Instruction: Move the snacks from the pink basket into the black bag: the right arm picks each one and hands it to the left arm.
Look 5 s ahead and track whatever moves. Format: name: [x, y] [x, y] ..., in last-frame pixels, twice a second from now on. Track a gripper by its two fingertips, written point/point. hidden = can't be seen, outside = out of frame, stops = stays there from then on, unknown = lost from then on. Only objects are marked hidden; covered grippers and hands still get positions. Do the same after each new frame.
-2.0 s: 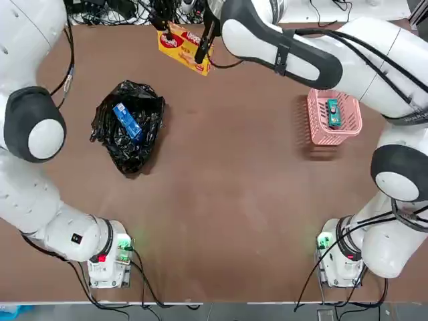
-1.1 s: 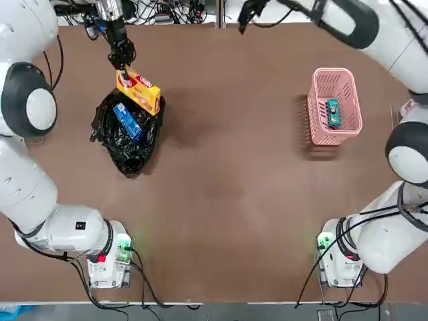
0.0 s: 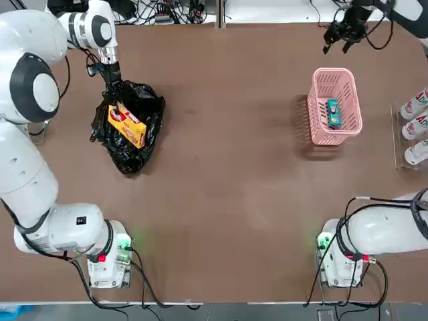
left gripper: [114, 111]/[118, 108] [108, 98]/[122, 89] [107, 71]/[120, 56] [101, 41]/[113, 25] outside outside outside outside outside outside outside
right gripper: [324, 54]/[344, 53] [330, 71]/[348, 70] [328, 82]/[346, 78] [326, 89]/[342, 86] [326, 95]/[341, 93] [327, 101]/[341, 100] [327, 108]/[341, 107] [327, 112]/[341, 111] [326, 113]/[339, 113] [325, 113]/[338, 113] [323, 111]/[337, 111]

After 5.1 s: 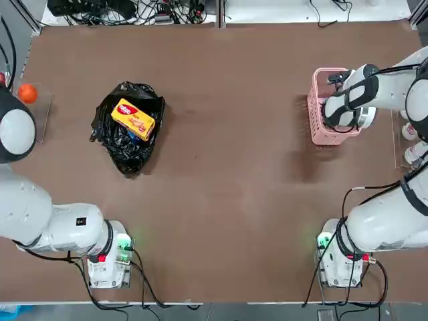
teal snack pack: hidden hidden hidden hidden [327, 111] [327, 111] [329, 110] [333, 102] [337, 92] [342, 82] [336, 74]
right gripper: [323, 110]/[336, 111] [323, 110]/[335, 111] [323, 110]/[334, 110] [322, 109]/[332, 109] [322, 108]/[332, 108] [322, 108]/[332, 108] [323, 109]/[333, 108] [327, 102]/[336, 99] [332, 92]/[340, 88] [337, 82]/[344, 78] [330, 72]/[337, 69]

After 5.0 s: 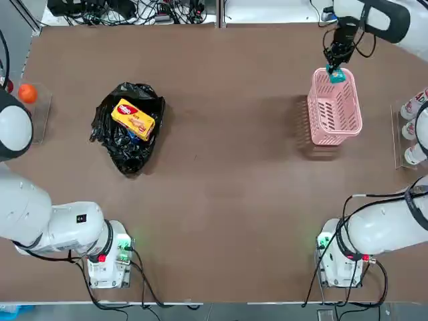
teal snack pack: [336, 74] [326, 74] [312, 70] [292, 64] [277, 58] [265, 51] [251, 47] [237, 43] [231, 44] [228, 45] [226, 46]
left gripper: outside outside outside outside outside [180, 27]/[194, 9] [193, 41]/[210, 21] [207, 54]/[225, 33] [208, 52]/[225, 31] [209, 50]/[226, 30] [211, 47]/[224, 32]
right gripper: [330, 72]/[337, 69] [320, 72]/[327, 69] [308, 66]/[316, 63] [290, 58]/[299, 57] [276, 51]/[287, 54] [265, 44]/[276, 49] [252, 40]/[262, 47] [239, 35]/[248, 44] [233, 36]/[242, 45] [230, 36]/[240, 46] [228, 37]/[238, 47]

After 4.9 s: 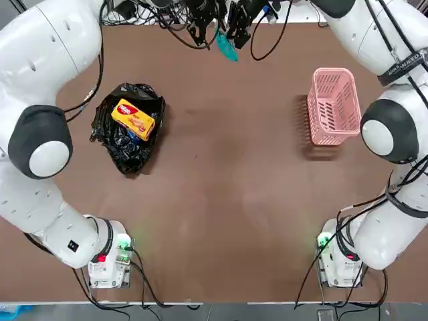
teal snack pack: [226, 46] [227, 46] [226, 48] [219, 51] [195, 54] [152, 62] [126, 103] [111, 123] [111, 137] stops
left gripper: [209, 49]/[225, 31] [217, 39]/[220, 37] [215, 39]/[219, 37] [209, 39]/[213, 37] [185, 41]/[189, 39] [141, 47]/[144, 45] [116, 90]/[120, 88] [102, 112]/[106, 110] [98, 113]/[109, 108] outside outside
right gripper: [228, 37]/[238, 47] [227, 37]/[237, 47] [225, 37]/[231, 43] [224, 34]/[229, 43] [226, 27]/[238, 49] [247, 37]/[268, 47] [278, 28]/[299, 32] [312, 28]/[333, 27] [337, 29]/[360, 27] [348, 33]/[371, 31] [355, 38]/[379, 36]

